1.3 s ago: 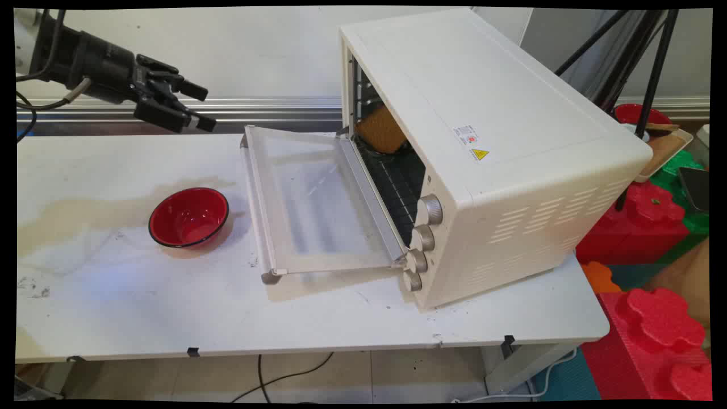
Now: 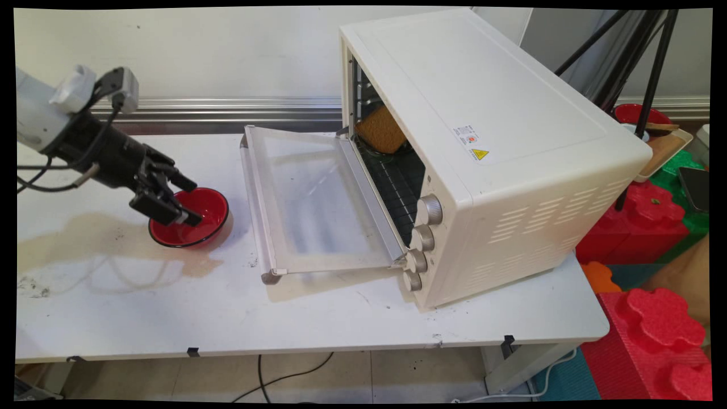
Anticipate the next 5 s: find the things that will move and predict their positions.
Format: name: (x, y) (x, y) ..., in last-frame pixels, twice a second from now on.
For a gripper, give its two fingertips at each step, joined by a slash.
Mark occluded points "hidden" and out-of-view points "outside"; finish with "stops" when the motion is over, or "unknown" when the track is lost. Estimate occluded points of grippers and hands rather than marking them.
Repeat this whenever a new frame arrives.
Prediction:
glass oven door: (315, 199) (315, 199) (315, 199) (315, 199) (315, 199) (315, 198) (316, 195) (319, 188) (323, 180) (329, 171) (339, 163)
black robot gripper: (194, 186)/(200, 220) (205, 204)/(208, 228) (215, 222)/(216, 236) (226, 238)/(225, 243) (242, 237)/(240, 242) (256, 234)/(254, 240) (263, 226)/(261, 232) (267, 211)/(266, 217) (276, 192)/(275, 197) (288, 171)/(287, 176) (300, 153)/(299, 158)

